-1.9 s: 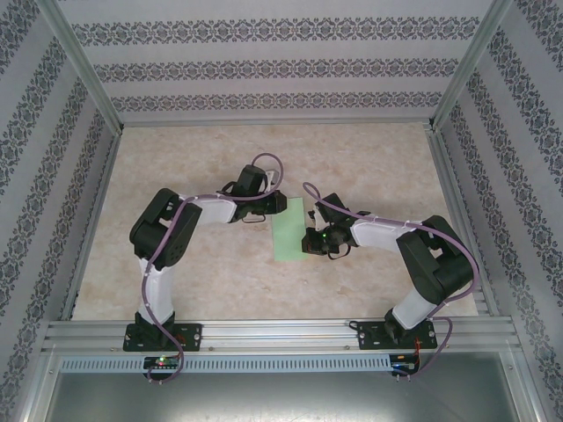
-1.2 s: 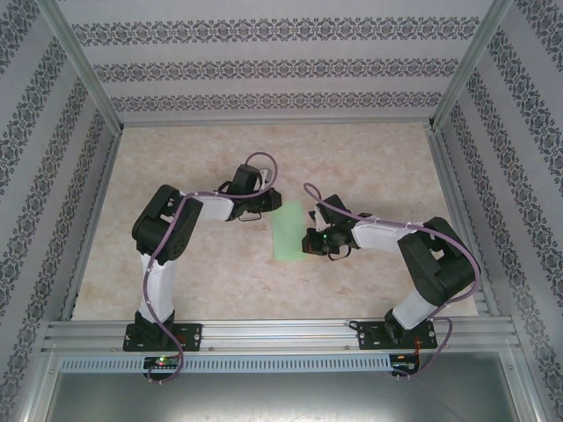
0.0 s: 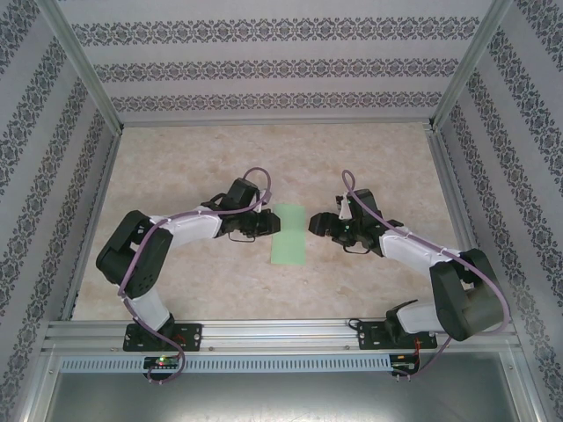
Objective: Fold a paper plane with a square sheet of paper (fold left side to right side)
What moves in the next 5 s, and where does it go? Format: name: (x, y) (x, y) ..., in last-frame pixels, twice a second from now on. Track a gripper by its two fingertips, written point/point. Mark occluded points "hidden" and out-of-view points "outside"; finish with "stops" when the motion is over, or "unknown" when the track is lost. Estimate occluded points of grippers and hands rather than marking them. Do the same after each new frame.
robot's left gripper: (277, 229)/(281, 228) (273, 238)/(277, 237) (272, 238)/(276, 237) (272, 239)/(276, 239) (272, 240)/(276, 239) (271, 242)/(274, 243) (275, 236)/(279, 236) (274, 248)/(278, 248) (272, 253)/(276, 253) stops
robot's right gripper: (310, 227)/(326, 233) (307, 226)/(328, 236) (304, 234)/(323, 244) (296, 240)/(312, 250) (296, 240)/(312, 249) (306, 241)/(318, 248) (305, 241)/(317, 248) (304, 243)/(315, 249) (302, 249)/(313, 256) (298, 253)/(309, 259) (294, 252)/(305, 258)

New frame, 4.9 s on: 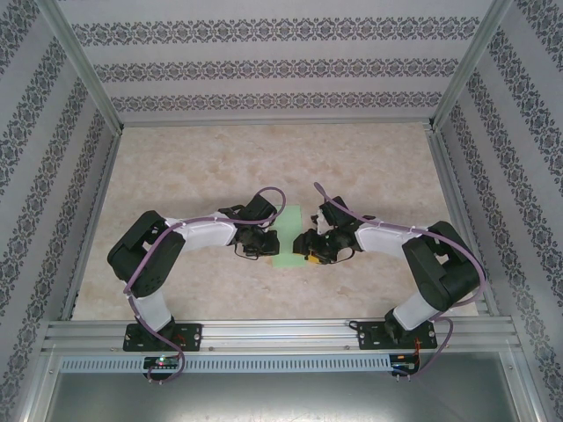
robot's left gripper: (272, 253)/(276, 252) (272, 253)/(276, 252) (272, 253)/(276, 252) (272, 253)/(276, 252) (272, 253)/(276, 252) (273, 253)/(277, 252) (273, 253)/(277, 252) (273, 253)/(277, 253) (272, 252)/(279, 251) (267, 234)/(281, 237) (284, 250)/(301, 263)
robot's right gripper: (294, 253)/(306, 258) (296, 250)/(308, 256) (294, 252)/(306, 257) (295, 252)/(308, 256) (293, 252)/(306, 257) (288, 250)/(301, 255) (292, 222)/(307, 227) (286, 209)/(302, 212) (286, 212)/(299, 215) (288, 216)/(297, 219) (289, 211)/(292, 212)

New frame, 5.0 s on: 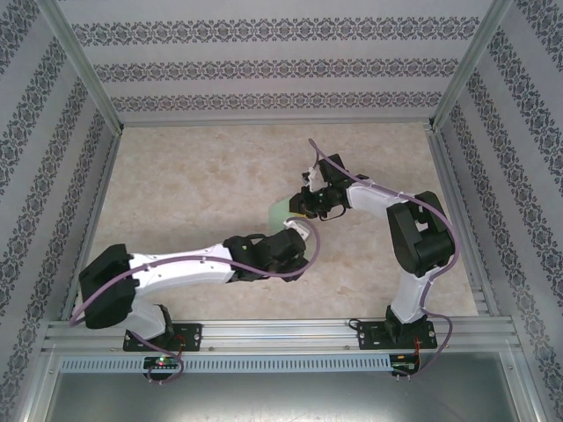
robot's left gripper: (284, 250)/(301, 263) (291, 247)/(312, 265) (288, 247)/(305, 263) (294, 254)/(296, 255) (293, 255)/(294, 255) (283, 252)/(283, 253) (279, 248)/(280, 248) (276, 244)/(276, 245) stops
robot's right gripper: (289, 211)/(292, 212) (289, 212)/(292, 213) (289, 212)/(292, 213) (290, 211)/(293, 213) (305, 189)/(316, 194) (314, 235)/(314, 235) (302, 260)/(302, 260) stops

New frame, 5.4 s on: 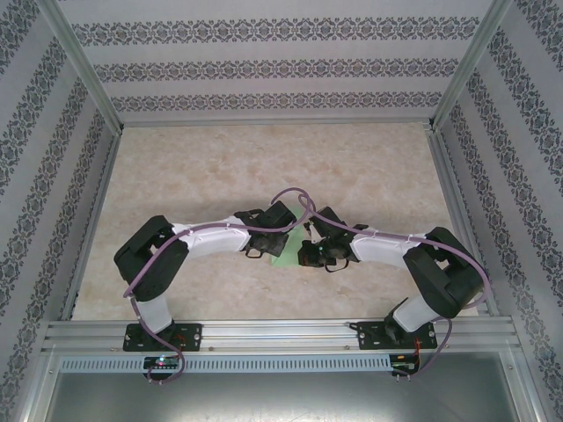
robot's left gripper: (273, 241)/(273, 242) (273, 242)/(274, 242) (273, 243)/(273, 243) (273, 243)/(274, 243) (274, 242)/(275, 243) (274, 242)/(275, 243) (274, 242)/(275, 243) (271, 231)/(279, 234) (283, 258)/(291, 260) (280, 258)/(287, 259) (285, 259)/(291, 260)
robot's right gripper: (301, 262)/(301, 262) (301, 262)/(301, 262) (301, 262)/(301, 262) (300, 247)/(300, 247) (287, 232)/(287, 232) (288, 237)/(288, 237) stops

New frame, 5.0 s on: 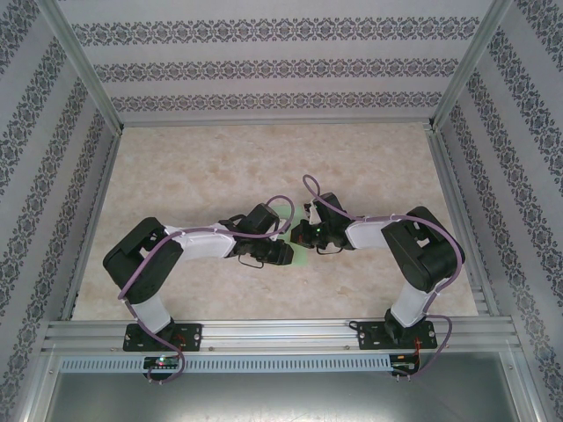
robot's right gripper: (291, 239)/(291, 239) (291, 239)/(291, 239) (291, 239)/(292, 239) (291, 239)/(292, 239) (286, 244)/(287, 244) (285, 248)/(285, 248) (289, 246)/(289, 246) (304, 233)/(304, 233) (307, 224)/(307, 224) (291, 240)/(291, 240) (291, 240)/(291, 240)

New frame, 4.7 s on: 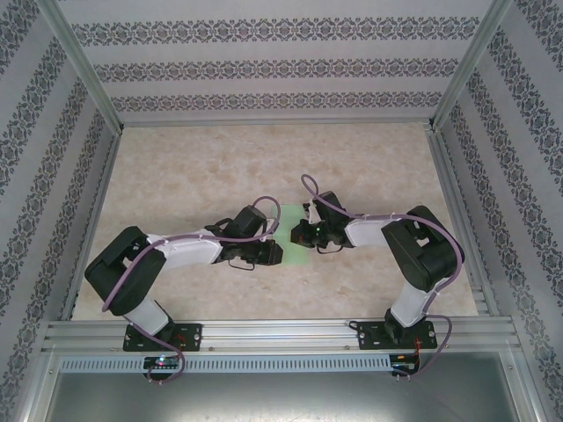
robot's left gripper: (277, 258)/(281, 259) (276, 263)/(281, 264) (275, 264)/(279, 264) (279, 257)/(284, 257) (276, 263)/(281, 263) (281, 252)/(285, 252) (286, 254)/(290, 253) (276, 262)/(280, 262) (266, 247)/(273, 245) (273, 240)/(281, 238) (277, 238)/(279, 237)
robot's right gripper: (291, 240)/(291, 240) (291, 240)/(291, 240) (291, 240)/(291, 240) (291, 240)/(291, 240) (291, 240)/(291, 240) (291, 240)/(292, 240) (291, 240)/(292, 240) (292, 241)/(292, 241) (295, 228)/(300, 230) (309, 231)/(322, 235) (303, 226)/(321, 233)

